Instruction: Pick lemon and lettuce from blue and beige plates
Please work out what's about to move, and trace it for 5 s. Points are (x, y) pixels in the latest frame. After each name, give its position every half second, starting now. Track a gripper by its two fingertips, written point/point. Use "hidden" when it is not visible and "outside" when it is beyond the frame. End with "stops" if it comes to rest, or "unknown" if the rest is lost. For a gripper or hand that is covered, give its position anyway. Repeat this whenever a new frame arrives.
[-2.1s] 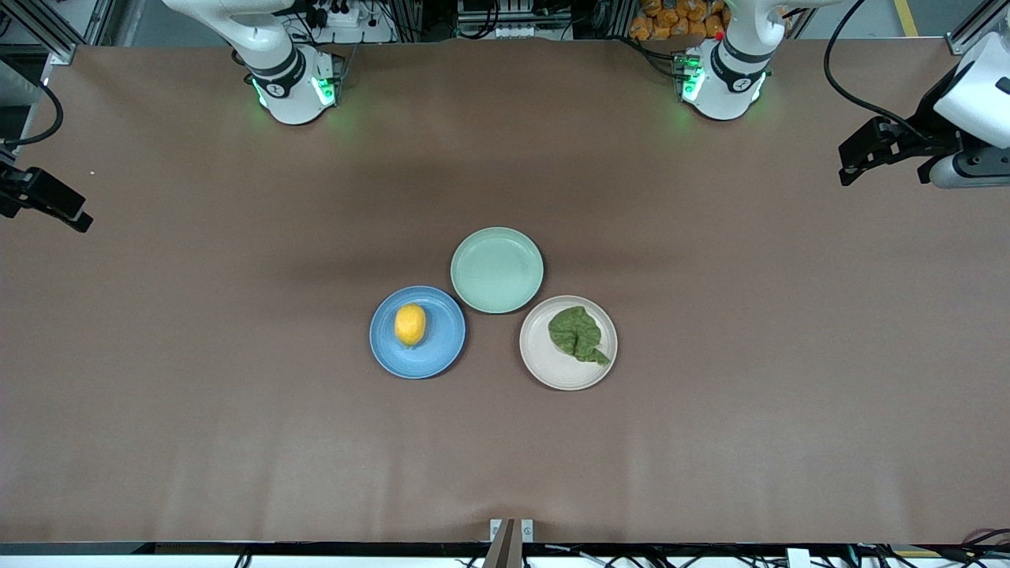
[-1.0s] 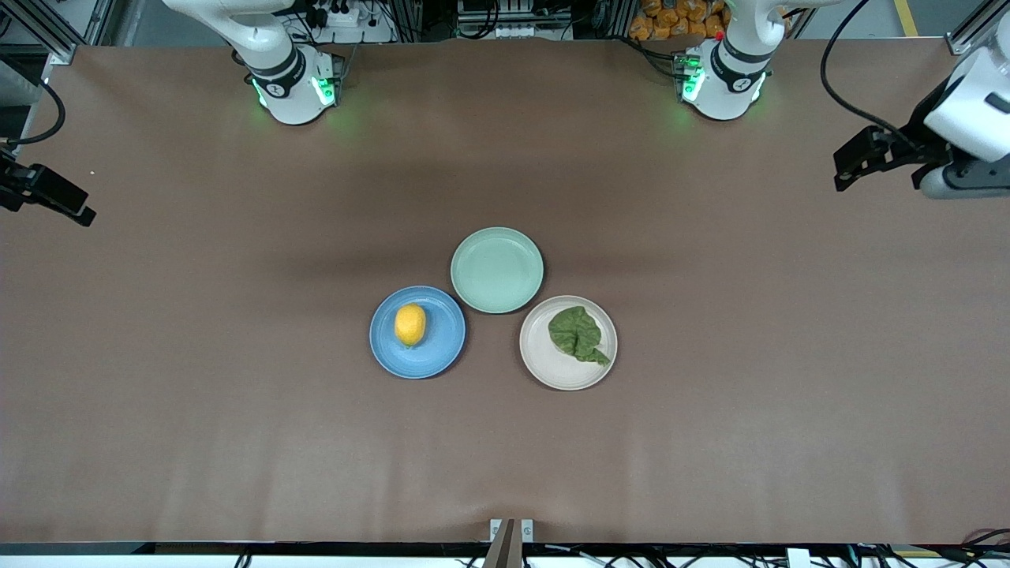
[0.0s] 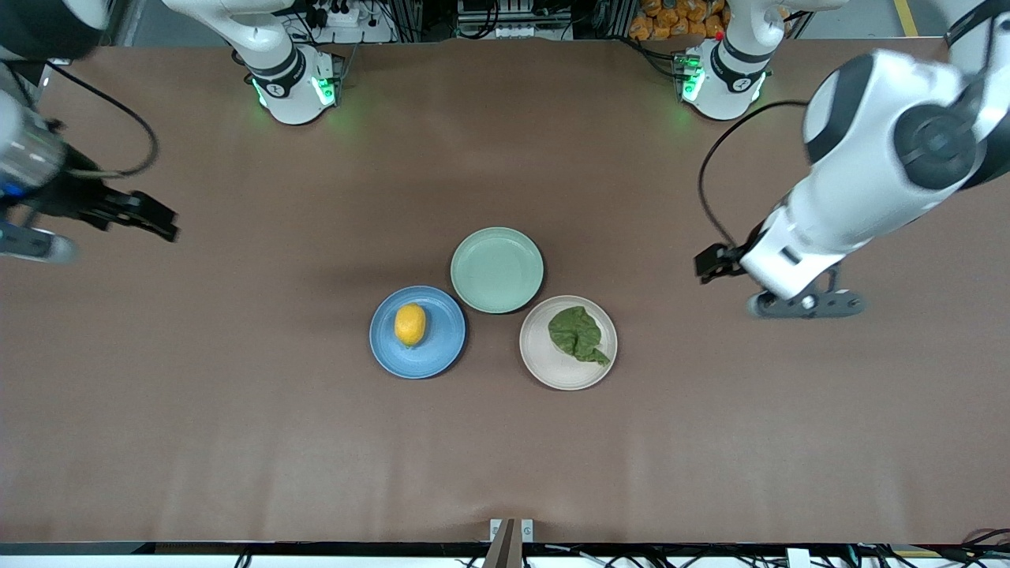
yellow lemon: (410, 325) (410, 325) (410, 325) (410, 325) (410, 325) (410, 325) (410, 325) (410, 325) (410, 325) (399, 328) (355, 325)
robot's left gripper: (707, 277)/(765, 277) (653, 315)/(703, 314) (614, 346)/(658, 345) (594, 353)/(637, 347) (554, 343)/(596, 337) (548, 352)/(588, 346) (548, 351)/(589, 347) (549, 346)/(590, 343) (557, 339)/(598, 338) (562, 341)/(589, 341) (578, 349)/(580, 349)
robot's right gripper: (108, 224)/(170, 234) (228, 271)/(283, 275) (295, 297)/(344, 303) (350, 308)/(394, 318) (370, 309)/(412, 320) (382, 315)/(423, 326) (385, 319)/(425, 331) (387, 320)/(425, 331) (397, 321)/(422, 330) (393, 326)/(418, 335) (344, 323)/(374, 330)

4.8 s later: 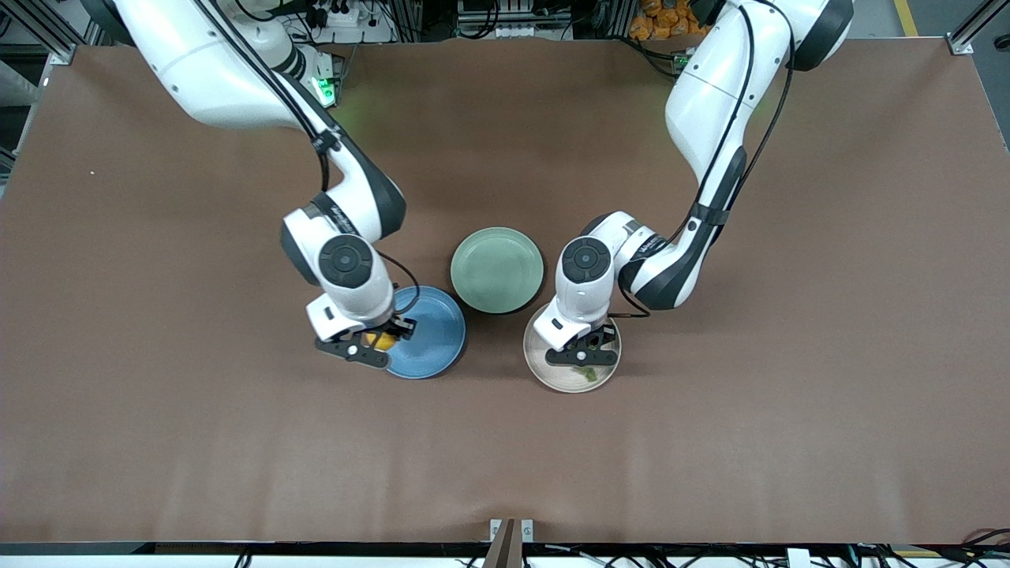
yellow lemon: (382, 331) (321, 318) (264, 306) (227, 303) (229, 311) (239, 313) (246, 314) stops
green lettuce leaf: (582, 347) (587, 350) (595, 355) (634, 366) (707, 376) (754, 358) (777, 353) (759, 366) (748, 371) stops
robot's left gripper: (574, 347)/(583, 347) (581, 348)/(582, 348) (586, 349)/(588, 349) (628, 363)/(630, 364) (704, 371)/(706, 371) (757, 358)/(759, 359) (782, 347)/(787, 348) (746, 342)/(787, 348) (745, 332)/(794, 337) (745, 295)/(796, 299) (754, 278)/(807, 281)
robot's right gripper: (369, 328)/(397, 336) (308, 316)/(339, 320) (243, 306)/(276, 306) (211, 305)/(244, 303) (213, 313)/(244, 310) (220, 314)/(249, 312) (232, 313)/(259, 311) (237, 313)/(264, 312) (230, 313)/(266, 313) (218, 311)/(260, 310) (194, 306)/(239, 306)

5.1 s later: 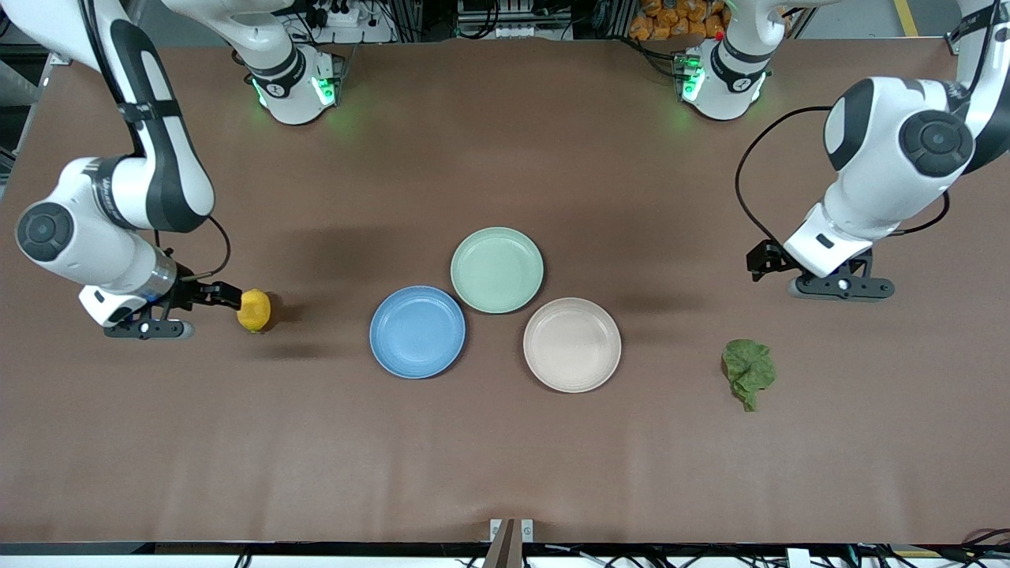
robot's left gripper: (756, 278)/(809, 281) (779, 284)/(836, 281) (785, 256)/(843, 252) (810, 206)/(874, 201) stops
robot's right gripper: (191, 306)/(237, 305) (164, 283)/(212, 283) (126, 257)/(178, 256) (64, 240)/(124, 240) (36, 221)/(100, 220) outside/(65, 208) (21, 207)/(84, 217) (10, 215)/(75, 222) (15, 223)/(82, 228) (7, 223)/(75, 230) (2, 223)/(68, 231)

